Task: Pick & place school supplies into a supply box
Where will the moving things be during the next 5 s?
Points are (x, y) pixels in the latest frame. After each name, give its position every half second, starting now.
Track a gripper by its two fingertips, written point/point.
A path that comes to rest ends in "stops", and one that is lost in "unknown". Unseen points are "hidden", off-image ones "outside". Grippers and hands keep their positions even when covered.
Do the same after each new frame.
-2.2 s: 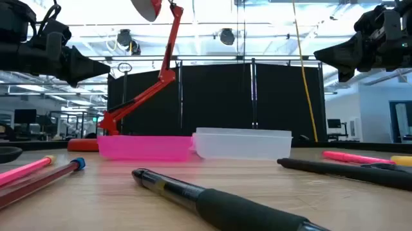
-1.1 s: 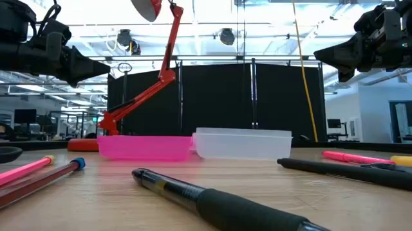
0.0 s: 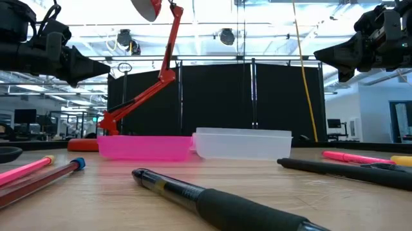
robot's left gripper: (110, 71)/(110, 70) (110, 71)/(110, 70) (110, 71)/(110, 70) (110, 71)/(110, 70) (110, 64)/(110, 61) (110, 62)/(110, 59) (107, 37)/(107, 34) (99, 60)/(102, 57) (55, 39)/(60, 37) outside/(11, 82) outside/(20, 111)
robot's right gripper: (315, 63)/(315, 63) (315, 63)/(315, 63) (315, 63)/(315, 63) (315, 63)/(315, 63) (315, 63)/(315, 63) (315, 63)/(315, 63) (315, 61)/(315, 61) (315, 57)/(315, 57) (315, 55)/(315, 55) (316, 40)/(316, 40) (316, 40)/(316, 40)

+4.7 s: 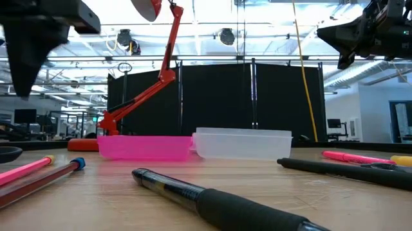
black-handled scissors: (6, 155) (6, 156) (6, 157) (8, 158) (12, 137) (55, 96) (127, 71) (205, 90) (228, 118) (232, 138) (235, 148)
robot's left gripper: outside/(22, 96) outside/(7, 122) outside outside outside/(0, 150) (66, 88)/(73, 86) (190, 72)/(195, 68) (222, 100)/(227, 97) (235, 129)/(240, 127) (225, 133)/(234, 130) (229, 94)/(240, 87)

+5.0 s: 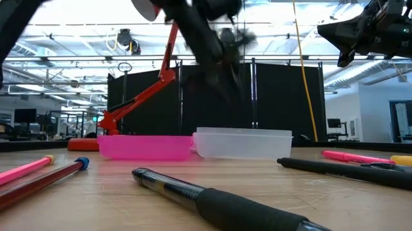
robot's left gripper: (229, 94)/(240, 87) outside (139, 42)/(139, 42) (137, 31)/(137, 31) (110, 40)/(110, 40) (94, 36)/(94, 36) (98, 49)/(96, 49) (100, 48)/(100, 48) stops
robot's right gripper: (316, 37)/(316, 37) (315, 40)/(315, 40) (313, 49)/(313, 49) (310, 59)/(310, 59) (310, 83)/(310, 83) (310, 82)/(310, 82) (310, 82)/(310, 82) (309, 76)/(309, 76) (291, 44)/(291, 44) (315, 50)/(315, 50) (339, 79)/(342, 80)

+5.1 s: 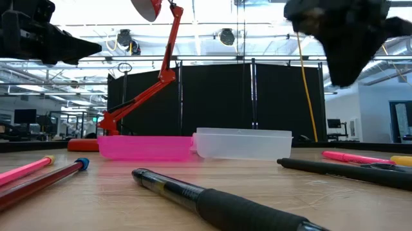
pink highlighter: (357, 158) (358, 159) (359, 160) (341, 142) (310, 111) (264, 95) (235, 113) (240, 137) hidden hidden hidden
robot's right gripper: (333, 88)/(340, 89) (348, 139)/(366, 138) (354, 175)/(370, 175) (374, 189)/(376, 189) (328, 132)/(330, 133) (243, 80)/(244, 82) (224, 112)/(226, 113) (230, 138)/(232, 139) (232, 145)/(236, 146) (230, 105)/(238, 109) (264, 42)/(266, 45)

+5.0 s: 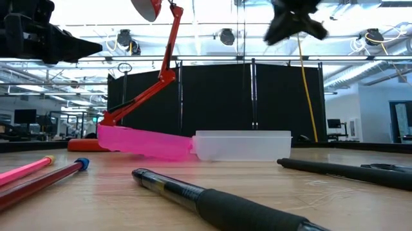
yellow highlighter: hidden hidden hidden hidden hidden hidden hidden (398, 148) (339, 90) (264, 80) (231, 111)
robot's left gripper: (102, 48)/(100, 47) (101, 53)/(100, 53) (101, 55)/(100, 55) (103, 64)/(102, 64) (102, 70)/(101, 68) (101, 73)/(100, 72) (101, 74)/(100, 74) (101, 76)/(100, 74) (100, 78)/(99, 77) stops
robot's right gripper: (264, 42)/(266, 45) (325, 94)/(325, 94) (315, 46)/(315, 46) (336, 80)/(336, 80) outside outside outside outside (339, 88)/(336, 87) (253, 80)/(250, 79) (221, 116)/(219, 115)

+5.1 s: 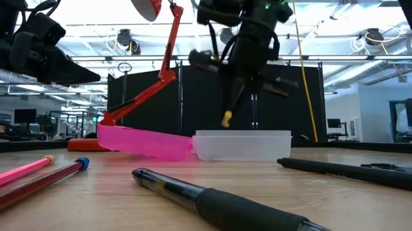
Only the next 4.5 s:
robot's left gripper: (100, 79)/(99, 78) (100, 78)/(99, 77) (100, 76)/(99, 76) (100, 76)/(99, 74) (102, 66)/(101, 63) (102, 67)/(101, 65) (78, 73)/(73, 69) (68, 74)/(58, 73) (80, 119)/(70, 120) (79, 141)/(34, 148)
robot's right gripper: (222, 123)/(219, 122) (213, 146)/(211, 145) (216, 137)/(204, 132) (220, 22)/(219, 22) (285, 23)/(285, 24) (315, 107)/(315, 107) (314, 121)/(314, 121) (300, 106)/(300, 106) stops

